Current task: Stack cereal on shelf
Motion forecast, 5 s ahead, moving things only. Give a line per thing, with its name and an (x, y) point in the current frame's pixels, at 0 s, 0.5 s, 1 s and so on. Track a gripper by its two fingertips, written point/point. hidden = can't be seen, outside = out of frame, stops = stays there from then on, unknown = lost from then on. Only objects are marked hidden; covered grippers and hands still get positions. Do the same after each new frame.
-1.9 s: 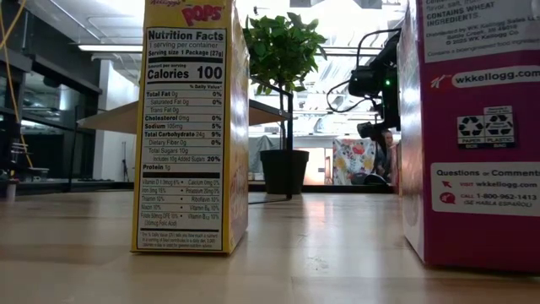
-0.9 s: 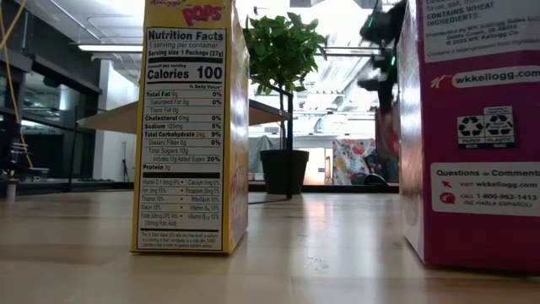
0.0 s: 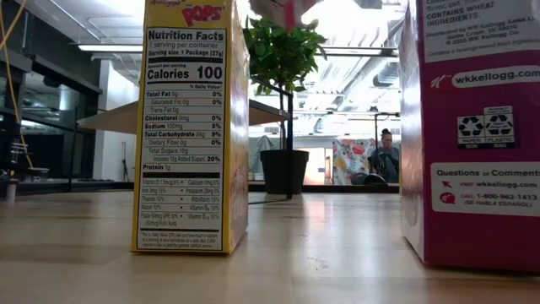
red cereal box: (283, 1) (242, 1) (240, 3) (237, 4) (233, 3) (230, 3) hidden hidden (151, 71) (147, 84) (147, 84)
left gripper: outside (211, 8)/(198, 0) (219, 9)/(208, 0) (226, 10)/(218, 0) (225, 9)/(219, 1) (219, 9)/(214, 1) (207, 10)/(201, 2) (185, 36)/(179, 29) (168, 69)/(160, 63) (165, 84)/(156, 79) (164, 85)/(155, 80)

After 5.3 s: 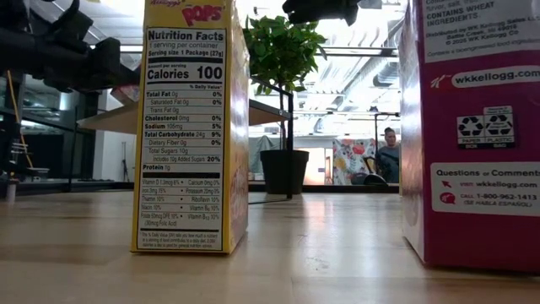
left gripper: (164, 85)/(155, 80) (164, 85)/(155, 80) (165, 93)/(152, 89) (166, 93)/(152, 89) (166, 68)/(152, 64) (166, 48)/(152, 43) (165, 57)/(154, 53) (165, 67)/(155, 63) (166, 85)/(158, 82) (168, 95)/(160, 94) (169, 95)/(162, 94)

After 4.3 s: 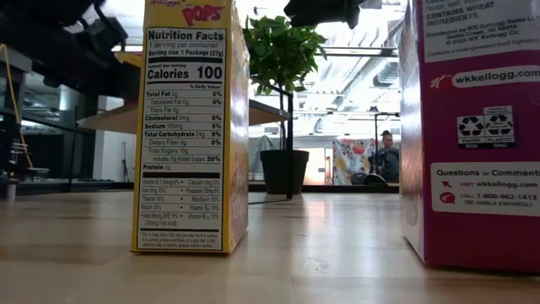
right gripper: (284, 10)/(292, 23) (284, 10)/(292, 23) (284, 11)/(292, 23) (284, 11)/(292, 24) (284, 11)/(292, 24) (284, 11)/(292, 23) (285, 10)/(292, 22) (285, 10)/(293, 20) (293, 20)/(306, 28) outside (414, 86)/(439, 86)

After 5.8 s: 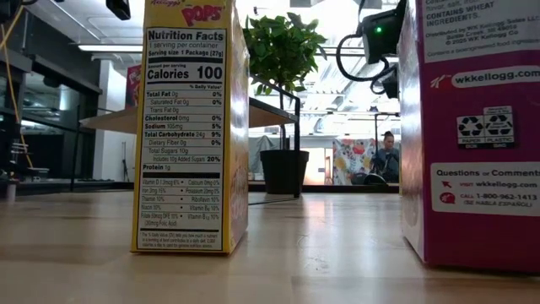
purple cereal box: hidden hidden hidden (399, 106) (324, 26) (260, 14) (242, 27) (245, 38) (247, 48) (244, 57) (240, 65)
left gripper: outside outside outside outside outside outside outside outside (204, 69)/(196, 65) (210, 83)/(201, 79) (211, 86)/(202, 82)
right gripper: (415, 135)/(444, 135) (415, 152)/(442, 152) (416, 154)/(437, 154) (405, 117)/(423, 117) outside (234, 15)/(250, 19) (235, 21)/(250, 24) (237, 30)/(251, 33) (238, 39)/(251, 42) (235, 48)/(249, 51) (232, 54)/(249, 56)

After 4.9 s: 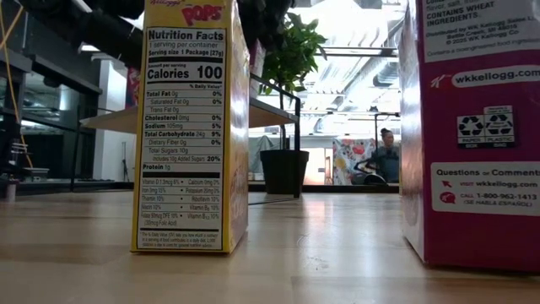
left gripper: (211, 86)/(202, 83) (209, 84)/(201, 80) (200, 60)/(192, 56) outside outside outside outside outside outside outside outside
right gripper: (233, 54)/(248, 56) (226, 56)/(252, 57) (229, 43)/(267, 48) (269, 62)/(283, 65) (263, 72)/(270, 76) (247, 75)/(253, 79) (226, 81)/(233, 84) (219, 82)/(226, 86) (214, 83)/(220, 86) (209, 84)/(215, 87) (199, 87)/(206, 90)

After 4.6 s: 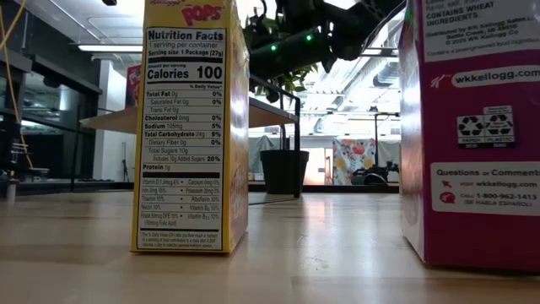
right gripper: (208, 84)/(214, 88) (199, 87)/(206, 90) (200, 86)/(207, 90) (202, 84)/(209, 87) (219, 82)/(226, 85) (235, 79)/(244, 83) (299, 51)/(306, 56) (352, 18)/(357, 23) (375, 20)/(380, 25) stops

